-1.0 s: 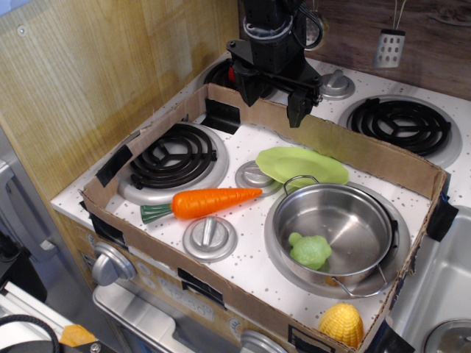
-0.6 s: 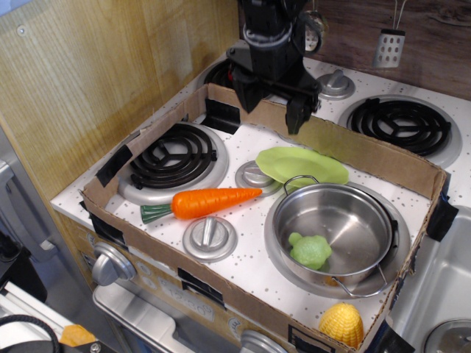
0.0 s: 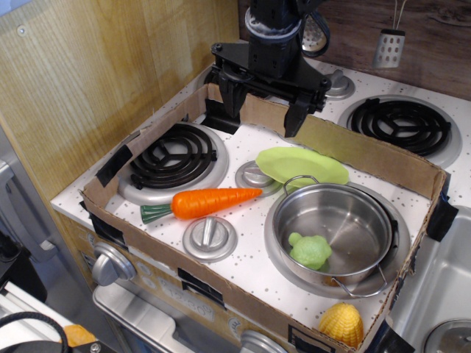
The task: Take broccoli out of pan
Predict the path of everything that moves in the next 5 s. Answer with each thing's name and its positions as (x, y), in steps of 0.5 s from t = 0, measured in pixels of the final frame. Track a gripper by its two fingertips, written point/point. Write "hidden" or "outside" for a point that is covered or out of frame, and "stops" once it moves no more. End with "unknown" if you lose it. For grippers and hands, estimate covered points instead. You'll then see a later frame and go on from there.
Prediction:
green toy broccoli: (310, 250) (310, 250) (310, 250) (310, 250) (310, 250) (317, 256) (331, 267) (328, 246) (302, 185) (263, 164) (224, 143)
silver metal pan: (333, 234) (333, 234) (333, 234) (333, 234) (333, 234) (331, 237) (328, 247) stops
black robot gripper: (233, 117)/(290, 137) (243, 166)/(313, 171) (280, 204)/(348, 204) (288, 230)/(354, 225) (291, 242)/(355, 234) (295, 260)/(358, 249) (306, 282)/(366, 270) (304, 262)/(355, 255) (276, 198)/(330, 196) (241, 172)/(287, 179) (207, 146)/(244, 161)

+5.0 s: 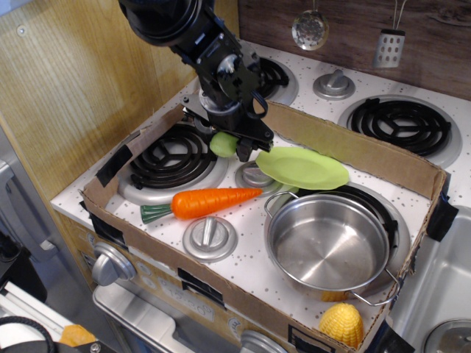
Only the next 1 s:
green toy broccoli: (224, 143) (239, 137) (253, 136)
black robot gripper: (207, 146)/(244, 161) (208, 135)/(248, 153) (206, 123)/(250, 145)

